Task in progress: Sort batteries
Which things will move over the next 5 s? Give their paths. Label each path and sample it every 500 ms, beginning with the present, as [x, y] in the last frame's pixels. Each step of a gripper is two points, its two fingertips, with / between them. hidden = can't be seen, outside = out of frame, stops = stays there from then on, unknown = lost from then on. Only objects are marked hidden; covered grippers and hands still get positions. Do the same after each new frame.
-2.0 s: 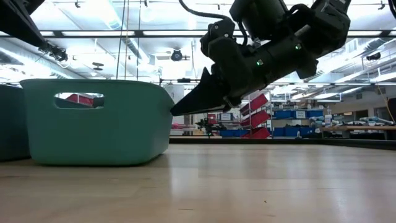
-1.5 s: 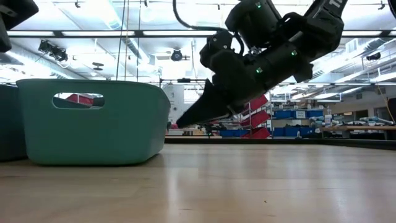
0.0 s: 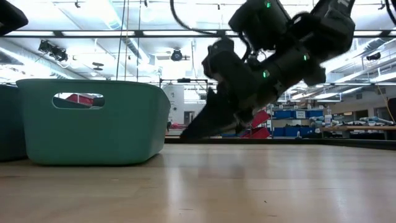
green plastic bin: [93, 122] [93, 122] [93, 122] [93, 122] [93, 122] [93, 122] [93, 122] [93, 122] [93, 122] [80, 122] [80, 122]
robot's left gripper: outside outside [4, 77]/[4, 77] outside [6, 83]/[6, 83] [2, 102]/[2, 102] outside outside [35, 67]/[35, 67] [54, 57]/[54, 57] [52, 12]/[52, 12]
robot's right gripper: [183, 136]/[183, 136] [171, 128]/[171, 128] [171, 126]/[171, 126] [169, 124]/[169, 124] [169, 123]/[169, 123] [169, 124]/[169, 124] [169, 124]/[169, 124] [169, 125]/[169, 125] [167, 128]/[167, 128] [158, 133]/[158, 133] [208, 110]/[208, 110]

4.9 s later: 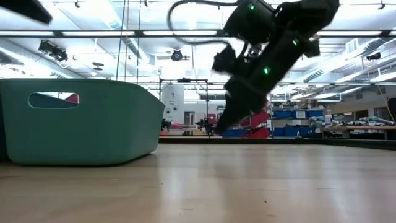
robot's left gripper: [49, 23]/[49, 23] [75, 24]/[75, 24] [86, 27]/[86, 27] [91, 50]/[91, 50] [104, 56]/[104, 56] [108, 57]/[108, 57] [109, 57]/[109, 57] [110, 56]/[110, 56] [111, 56]/[111, 56] [123, 30]/[123, 30] [155, 5]/[155, 5]
robot's right gripper: [215, 134]/[215, 134] [189, 63]/[189, 63] [180, 50]/[180, 50] [180, 49]/[180, 49] [180, 25]/[180, 25] [181, 26]/[181, 26] [155, 18]/[155, 18] [146, 14]/[146, 14] [145, 12]/[145, 12] [146, 11]/[146, 11] outside

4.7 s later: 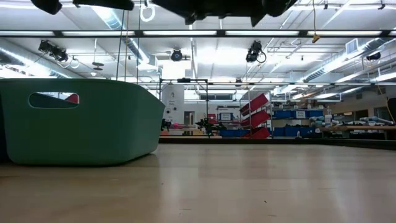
robot's left gripper: [132, 6]/[132, 6] outside outside outside [93, 3]/[93, 3] [91, 7]/[91, 7] [98, 33]/[98, 33] [98, 50]/[98, 50] [101, 54]/[101, 54] stops
robot's right gripper: outside outside [216, 15]/[216, 15] [243, 8]/[243, 8] [286, 8]/[286, 8] [309, 10]/[309, 10] [311, 21]/[311, 21] [321, 7]/[321, 7] [314, 34]/[314, 34] stops

